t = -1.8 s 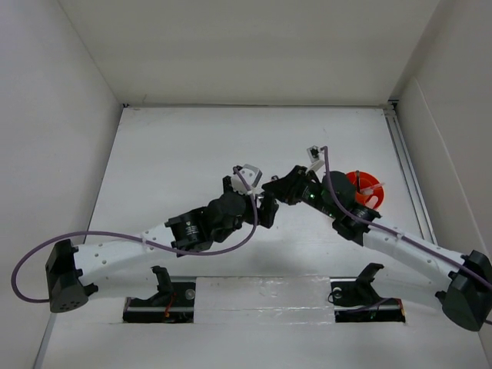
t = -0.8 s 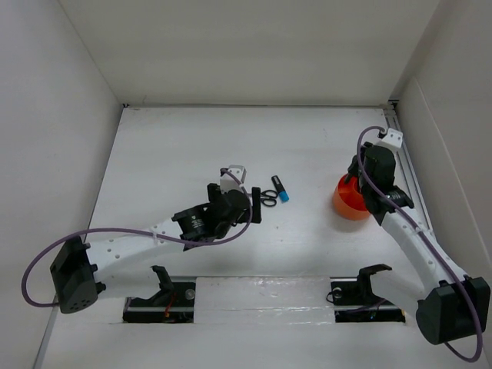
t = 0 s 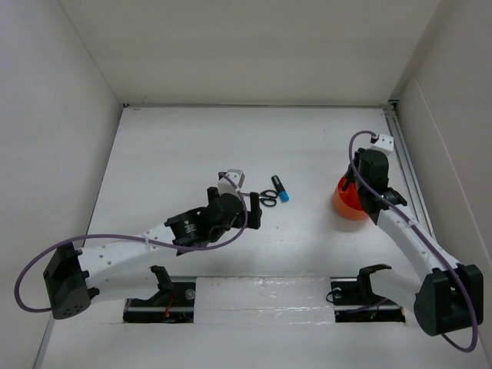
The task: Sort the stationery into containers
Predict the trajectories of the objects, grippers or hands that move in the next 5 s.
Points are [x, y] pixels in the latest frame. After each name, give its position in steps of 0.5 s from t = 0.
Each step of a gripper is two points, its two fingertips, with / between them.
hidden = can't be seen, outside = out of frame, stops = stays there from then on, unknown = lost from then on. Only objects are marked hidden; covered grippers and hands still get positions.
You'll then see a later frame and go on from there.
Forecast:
black highlighter with blue cap: [280, 188] [280, 188] [280, 188] [280, 188] [280, 188] [280, 188] [280, 188] [280, 188] [279, 188] [277, 190] [277, 175]
robot's left gripper: [233, 206]/[261, 211] [234, 206]/[262, 211] [234, 206]/[262, 211] [234, 206]/[262, 211] [237, 201]/[266, 204] [269, 177]/[296, 172] [265, 184]/[290, 178] [265, 184]/[283, 179] [269, 181]/[277, 179] [274, 178]/[278, 177] [273, 158]/[278, 157]
robot's right gripper: [351, 164]/[356, 166] [352, 164]/[357, 165] [352, 165]/[357, 167] [348, 165]/[357, 168] [337, 149]/[352, 153] [341, 151]/[370, 159] [341, 161]/[368, 166] [342, 163]/[368, 167] [345, 165]/[371, 169] [343, 167]/[368, 170] [311, 176]/[334, 174]

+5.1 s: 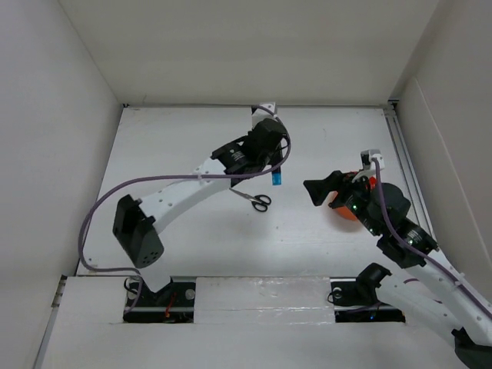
black highlighter with blue cap: [277, 170] [278, 181] [282, 182] [287, 183] [311, 176] [337, 175] [352, 176] [350, 178] [348, 179] [348, 179] hidden
robot's left gripper: [274, 151]/[279, 150] [280, 159]/[285, 160] [284, 158]/[289, 158] [290, 161]/[294, 162] [258, 160]/[289, 163] [214, 189]/[245, 190] [208, 197]/[239, 199] [211, 198]/[241, 201] [211, 198]/[241, 202] [210, 198]/[240, 201] [211, 203]/[240, 196]
robot's right gripper: [304, 181]/[325, 177] [282, 177]/[298, 173] [279, 176]/[290, 172] [279, 173]/[282, 172] [298, 170]/[301, 170] [350, 158]/[354, 160] [354, 165]/[358, 166] [351, 168]/[355, 170] [350, 169]/[354, 170] [342, 165]/[356, 170] [305, 153]/[332, 153]

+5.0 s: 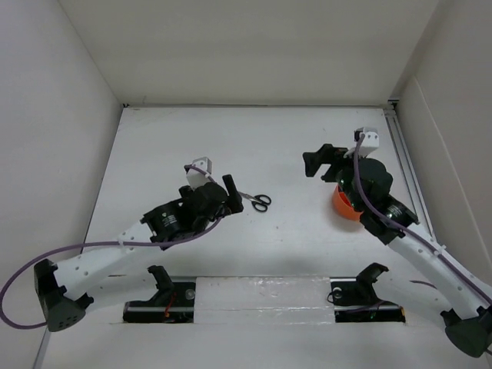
black-handled scissors: [253, 199] [253, 199] [253, 199] [253, 199] [253, 199] [253, 199] [254, 198] [262, 196] [266, 197] [264, 196] [261, 193]
robot's left gripper: [211, 203]/[240, 196] [226, 194]/[247, 177] [250, 192]/[271, 177] [257, 197]/[277, 184] [266, 194]/[284, 184] [267, 197]/[281, 189] [269, 198]/[275, 194] [278, 199]/[279, 198] [283, 199]/[284, 199] [276, 199]/[279, 198] [274, 200]/[276, 200]
robot's right gripper: [305, 153]/[332, 153] [315, 171]/[342, 170] [316, 174]/[343, 172] [316, 176]/[342, 173] [318, 176]/[344, 174] [318, 177]/[344, 174] [321, 177]/[346, 174] [324, 178]/[349, 175] [326, 178]/[350, 175] stops

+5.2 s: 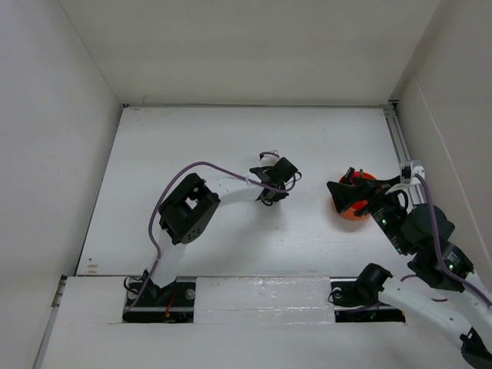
black-handled scissors: [260, 192] [261, 191] [257, 206] [243, 217] [237, 218] [237, 217] [248, 213] [250, 206] [253, 198] [249, 196] [256, 193]
robot's left gripper: [274, 200]/[276, 200] [275, 200]/[277, 200] [272, 218]/[273, 218] [258, 232]/[259, 232] [254, 234]/[255, 234] [254, 231]/[255, 231] [263, 230]/[264, 230] [267, 224]/[268, 224] [271, 218]/[272, 218] stops
robot's right gripper: [328, 181]/[351, 177] [327, 182]/[350, 177] [333, 177]/[355, 177] [302, 156]/[324, 159] [290, 159]/[309, 159] [275, 167]/[290, 165] [260, 180]/[270, 178] [251, 187]/[259, 186] [246, 192]/[251, 191] [244, 194]/[244, 193] [245, 195]/[245, 195]

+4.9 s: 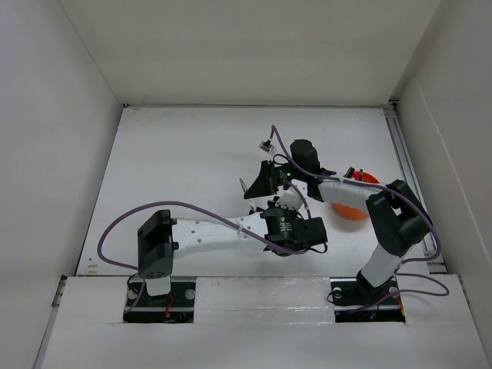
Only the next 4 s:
black highlighter with blue cap: [347, 179] hidden [347, 179] hidden hidden [351, 179] [351, 179] [353, 180] [358, 179]
black-handled scissors: [249, 199] [278, 172] [328, 164] [347, 177] [352, 179] [356, 181] [353, 184] stops
robot's left gripper: [269, 215]/[270, 215] [253, 220]/[280, 227] [226, 204]/[258, 207] [219, 212]/[250, 218] [221, 213]/[252, 220] [222, 214]/[253, 221] [223, 214]/[253, 220] [218, 212]/[249, 216] [186, 200]/[220, 193]
robot's right gripper: [244, 197]/[244, 197] [274, 162]/[274, 162] [328, 150]/[328, 150] [358, 168]/[358, 168] [361, 172]/[361, 172] [359, 172]/[360, 172] [354, 170]/[366, 172] [341, 156]/[367, 156] [358, 164]/[384, 162]

